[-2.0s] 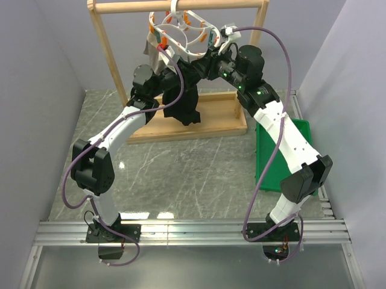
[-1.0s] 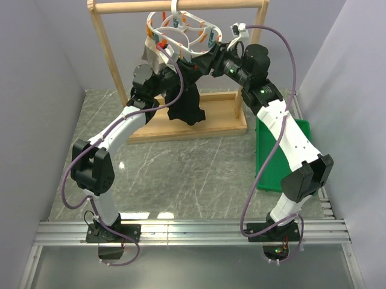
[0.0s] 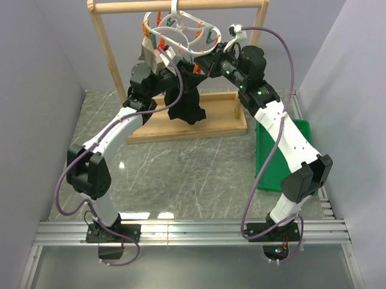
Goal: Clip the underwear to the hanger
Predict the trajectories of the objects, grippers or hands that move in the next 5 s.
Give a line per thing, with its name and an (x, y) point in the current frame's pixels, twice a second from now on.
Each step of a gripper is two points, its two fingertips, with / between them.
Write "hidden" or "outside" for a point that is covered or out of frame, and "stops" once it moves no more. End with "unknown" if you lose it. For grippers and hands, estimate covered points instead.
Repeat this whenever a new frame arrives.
black underwear: (184, 96) (180, 98) (180, 95) (177, 96) (177, 97) (177, 102) (177, 101) (181, 100) stops
robot's left gripper: (202, 68)/(207, 76) (194, 92)/(197, 104) (199, 105)/(199, 123) (201, 112)/(201, 122) (187, 127)/(187, 127) (163, 130)/(163, 130) (157, 123)/(157, 125) (174, 127)/(171, 134) (197, 115)/(193, 128) (205, 100)/(202, 116) (204, 98)/(201, 115)

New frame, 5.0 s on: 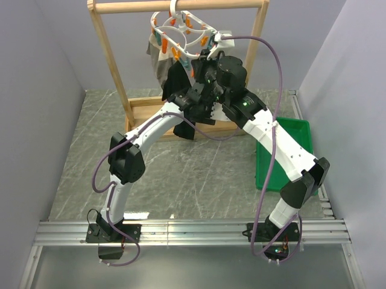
black underwear: (182, 99) (182, 99) (182, 98) (181, 97) (176, 100) (178, 101) (172, 97) (176, 98) stops
robot's left gripper: (204, 99)/(201, 115) (206, 96)/(202, 113) (198, 92)/(194, 110) (193, 101)/(192, 102) (190, 106)/(190, 106) (181, 104)/(181, 104) (170, 85)/(170, 85) (175, 87)/(175, 87) (179, 89)/(179, 89) (180, 83)/(180, 83) (183, 86)/(183, 86)

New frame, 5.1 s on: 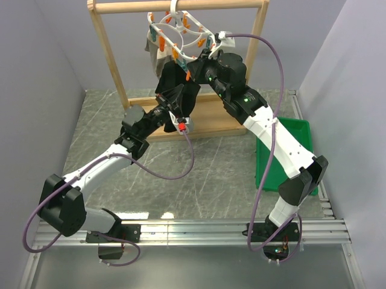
black underwear: (178, 95) (176, 94) (177, 94) (176, 94) (176, 93) (177, 93) (176, 93) (178, 92) (181, 92) (184, 92) (191, 91)
robot's left gripper: (183, 86)/(183, 86) (184, 85)/(184, 85) (183, 82)/(183, 82) (184, 81)/(184, 81) (184, 77)/(184, 77) (185, 76)/(185, 76) (185, 73)/(185, 73) (185, 73)/(185, 73) (187, 76)/(187, 76) (185, 78)/(190, 89) (162, 75)/(173, 88)
robot's right gripper: (189, 65)/(191, 65) (188, 65)/(190, 65) (189, 65)/(191, 65) (189, 66)/(191, 66) (189, 66)/(191, 66) (188, 66)/(190, 66) (187, 67)/(189, 67) (184, 68)/(191, 68) (185, 71)/(195, 72) (187, 73)/(197, 74) (202, 77)/(210, 78)

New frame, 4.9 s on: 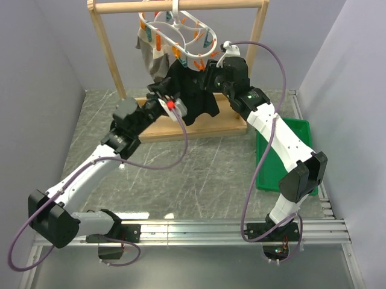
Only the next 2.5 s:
grey underwear: (153, 58) (153, 71) (155, 67) stops
robot's left gripper: (169, 78)/(178, 92) (157, 61)/(167, 70) (164, 60)/(172, 65) (164, 59)/(173, 64) (156, 77)/(172, 86) (136, 117)/(156, 123)
robot's right gripper: (199, 78)/(208, 78) (203, 78)/(214, 77) (207, 74)/(218, 70) (198, 76)/(207, 71) (198, 104)/(211, 95) (235, 124)/(254, 116)

